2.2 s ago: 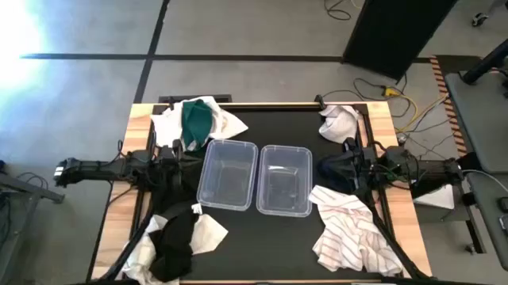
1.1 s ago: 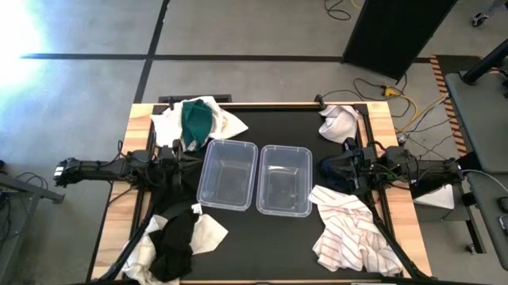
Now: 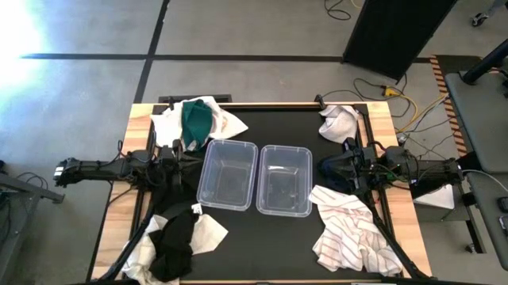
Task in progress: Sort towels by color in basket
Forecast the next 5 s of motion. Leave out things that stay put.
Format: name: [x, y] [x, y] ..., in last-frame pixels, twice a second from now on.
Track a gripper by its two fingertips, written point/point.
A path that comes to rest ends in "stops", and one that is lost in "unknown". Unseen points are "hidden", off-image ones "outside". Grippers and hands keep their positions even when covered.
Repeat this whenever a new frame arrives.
left gripper: [202, 159]/[202, 162] [202, 159]/[202, 162] [201, 158]/[201, 161] [201, 155]/[201, 158] [213, 154]/[213, 157] [202, 131]/[198, 149] [203, 116]/[193, 135] [204, 110]/[191, 127] [202, 112]/[193, 124] [199, 116]/[196, 120] [193, 96]/[193, 99]

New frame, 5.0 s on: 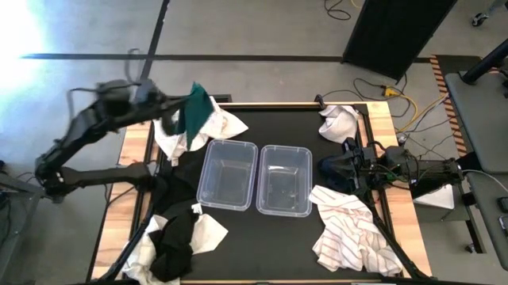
green towel: [194, 114] [204, 131] [214, 148] [223, 165] [227, 172] [230, 179] stops
left gripper: [193, 96]/[193, 99] [200, 112]/[200, 116] [207, 129]/[206, 132] [214, 146]/[213, 149] [220, 155]/[216, 166] [226, 163]/[220, 182] [211, 169]/[202, 191] [191, 167]/[182, 191] [188, 167]/[180, 191] [187, 169]/[181, 188] [186, 171]/[182, 183]

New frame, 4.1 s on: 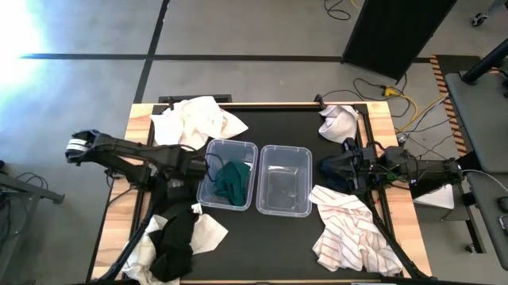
black towel: [177, 180] [178, 180] [178, 179] [179, 179] [185, 156] [210, 150] [232, 154] [240, 158] [241, 167] [237, 178] [235, 184]
left gripper: [187, 168]/[179, 192] [187, 169]/[181, 187] [186, 171]/[183, 182] [185, 173]/[184, 177] [186, 153]/[185, 157] [206, 150]/[205, 154] [226, 155]/[225, 159] [234, 159]/[233, 163] [235, 168]/[235, 172] [233, 181]/[231, 184] [232, 184]/[231, 187]

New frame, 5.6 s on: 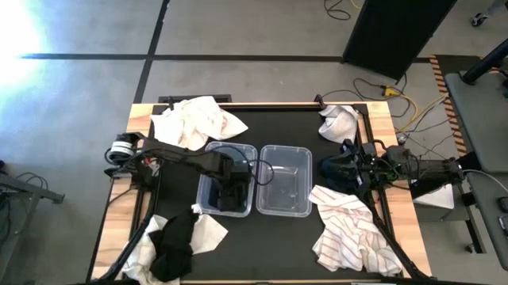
black towel with white tag: [173, 245] [173, 245] [173, 245] [173, 245] [173, 245] [174, 245] [187, 217] [203, 175] [220, 168] [229, 177] [229, 179]
left gripper: [233, 189]/[230, 192] [234, 177]/[227, 191] [212, 195]/[198, 209] [189, 229]/[169, 242] [185, 240]/[164, 252] [180, 243]/[170, 249] [186, 216]/[183, 219] [200, 179]/[198, 183] [220, 177]/[218, 181] [233, 176]/[232, 180] [232, 175]/[230, 179]

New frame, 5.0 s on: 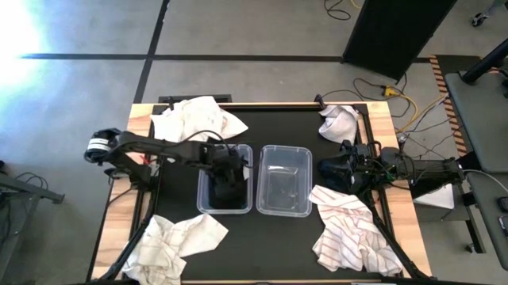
navy towel: [338, 172] [338, 172] [338, 172] [338, 172] [338, 172] [338, 172] [336, 167] [308, 135] [251, 151] [217, 172] [223, 180]
left gripper: [232, 175]/[230, 179] [232, 183]/[230, 187] [232, 170]/[225, 187] [220, 169]/[212, 190] [208, 188]/[200, 207] [209, 188]/[203, 207] [209, 188]/[204, 207] [210, 188]/[204, 206] [202, 183]/[198, 201] [190, 172]/[191, 192] [186, 167]/[190, 189]
right gripper: [328, 169]/[328, 165] [327, 169]/[327, 166] [331, 158]/[332, 153] [327, 178]/[326, 157] [333, 184]/[330, 161] [335, 177]/[334, 169] [333, 169]/[332, 165] [312, 141]/[312, 137] [258, 159]/[258, 155] [222, 175]/[222, 171] [223, 182]/[223, 178]

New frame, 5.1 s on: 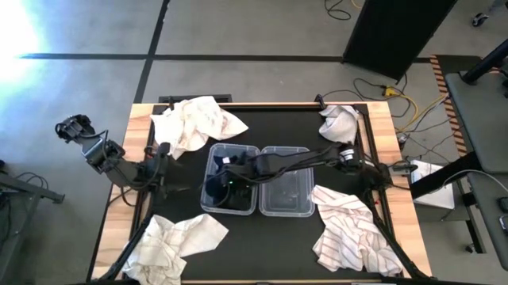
light gray towel: [339, 124] [339, 124] [339, 124] [339, 124] [339, 124] [339, 124] [339, 124] [339, 124] [338, 126] [334, 119] [292, 135]
left gripper: [186, 167]/[190, 188] [184, 165]/[187, 185] [183, 163]/[187, 183] [184, 165]/[189, 185] [186, 166]/[189, 187] [189, 170]/[190, 191] [193, 173]/[191, 196] [192, 180]/[196, 203] [190, 183]/[195, 204] [188, 174]/[191, 195] [191, 171]/[195, 188]
right gripper: [225, 184]/[224, 180] [227, 188]/[225, 181] [225, 184]/[222, 171] [229, 185]/[227, 179] [243, 183]/[242, 176] [275, 164]/[276, 151] [307, 144]/[310, 127] [325, 133]/[333, 113] [329, 128]/[335, 117] [329, 121]/[330, 117] [299, 137]/[300, 133]

